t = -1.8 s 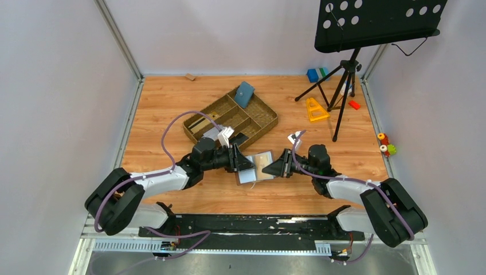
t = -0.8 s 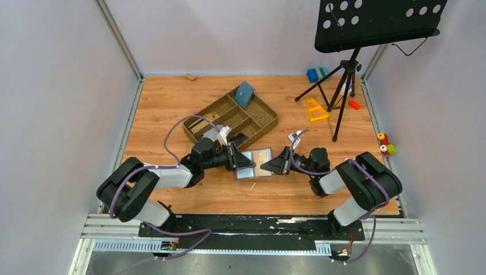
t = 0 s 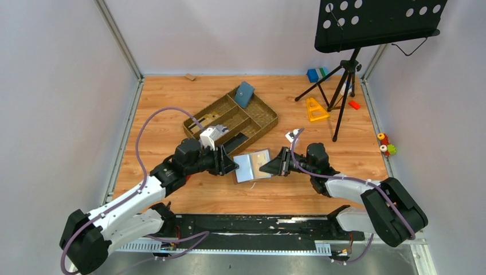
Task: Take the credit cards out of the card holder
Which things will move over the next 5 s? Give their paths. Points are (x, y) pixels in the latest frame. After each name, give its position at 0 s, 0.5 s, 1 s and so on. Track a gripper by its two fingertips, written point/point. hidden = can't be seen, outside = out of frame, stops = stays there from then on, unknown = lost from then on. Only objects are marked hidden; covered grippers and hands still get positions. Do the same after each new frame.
robot's left gripper: (232, 164)/(239, 166) (228, 175)/(240, 176) (238, 169)/(247, 169) (244, 166)/(247, 166) (246, 167)/(246, 167) (248, 170)/(248, 170) (248, 172)/(248, 172) (249, 172)/(249, 172) (250, 172)/(250, 172) (253, 173)/(253, 173) (254, 173)/(254, 173)

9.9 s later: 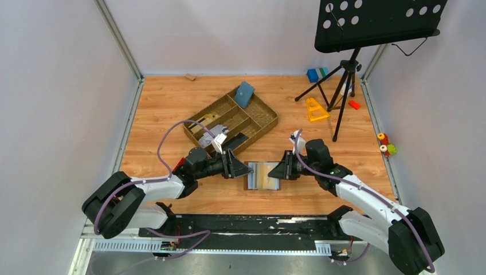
brown card holder with clear sleeves: (263, 176) (261, 175) (261, 176) (260, 176) (260, 174) (260, 171) (263, 170) (263, 169) (262, 167) (257, 166) (227, 144)
gold card with black stripe: (268, 176) (267, 175) (267, 176) (267, 177) (267, 174) (266, 171) (268, 170) (267, 169) (266, 168) (265, 168) (259, 146)
robot's left gripper: (248, 170)/(253, 169) (248, 171)/(252, 171) (249, 173)/(249, 173) (247, 174)/(247, 174) (248, 171)/(248, 171) (249, 169)/(249, 169) (251, 168)/(251, 168) (252, 167)/(252, 167) (248, 166)/(248, 166) (245, 165)/(245, 165) (224, 143)/(224, 143)
robot's right gripper: (269, 174)/(269, 174) (268, 174)/(269, 174) (268, 174)/(269, 174) (275, 165)/(280, 164) (266, 171)/(269, 170) (263, 175)/(265, 175) (260, 171)/(261, 171) (262, 170)/(262, 170) (266, 169)/(266, 169) (270, 171)/(270, 171) (267, 151)/(267, 151)

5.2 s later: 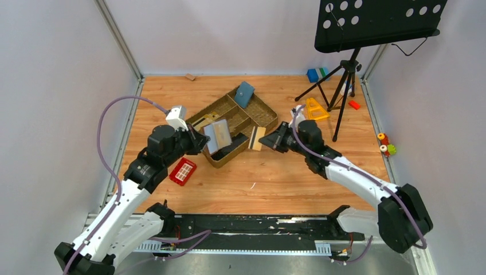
brown card holder with clear sleeves: (217, 136) (185, 130) (170, 128) (170, 129) (169, 129) (169, 129) (173, 130) (194, 139) (233, 159) (246, 158) (248, 164)
gold card with black stripe: (257, 138) (227, 119) (210, 112) (201, 113) (197, 114) (199, 118) (201, 122) stops
robot's left gripper: (208, 137)/(208, 137) (170, 133)/(170, 133) (162, 134)/(162, 134) (163, 137)/(163, 137) (161, 137)/(161, 137) (161, 138)/(161, 138) (162, 138)/(162, 138) (186, 140)/(186, 140) (224, 159)/(224, 159) (232, 157)/(232, 157) (233, 162)/(233, 162)
robot's right gripper: (259, 140)/(259, 140) (227, 116)/(227, 116) (206, 107)/(206, 107) (200, 113)/(200, 113) (200, 114)/(200, 114) (199, 118)/(200, 119) (200, 116)/(207, 121) (233, 127)/(239, 130) (254, 155)/(267, 151) (260, 169)/(271, 166) (256, 170)/(263, 167)

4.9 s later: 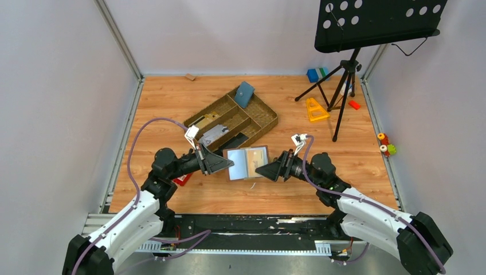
brown card holder with clear sleeves: (248, 163) (249, 165) (249, 165) (251, 167) (254, 170) (251, 171) (248, 172) (248, 174) (250, 172) (252, 172) (255, 172)
robot's left gripper: (233, 162)/(233, 162) (235, 163)/(235, 163) (234, 163)/(234, 163) (227, 164)/(230, 164) (221, 162)/(228, 163) (237, 169)/(241, 170) (245, 170)/(247, 170) (248, 174)/(251, 174) (251, 173)/(252, 173) (251, 174)/(251, 174) (236, 172)/(238, 173)

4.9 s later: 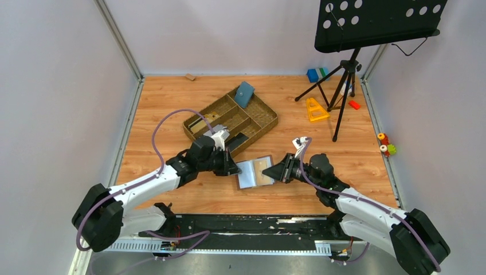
brown card holder with clear sleeves: (255, 172) (255, 169) (253, 173) (250, 177) (248, 180) (248, 180) (248, 181) (248, 182) stops
robot's left gripper: (241, 170)/(241, 170) (231, 176)/(243, 177) (240, 177)/(240, 177) (239, 181)/(239, 181) (239, 181)/(239, 181) (239, 182)/(239, 182) (241, 184)/(241, 184) (243, 184)/(243, 184) stops
robot's right gripper: (263, 172)/(263, 172) (264, 168)/(265, 168) (261, 176)/(265, 177) (261, 182)/(267, 182) (261, 181)/(262, 181) stops

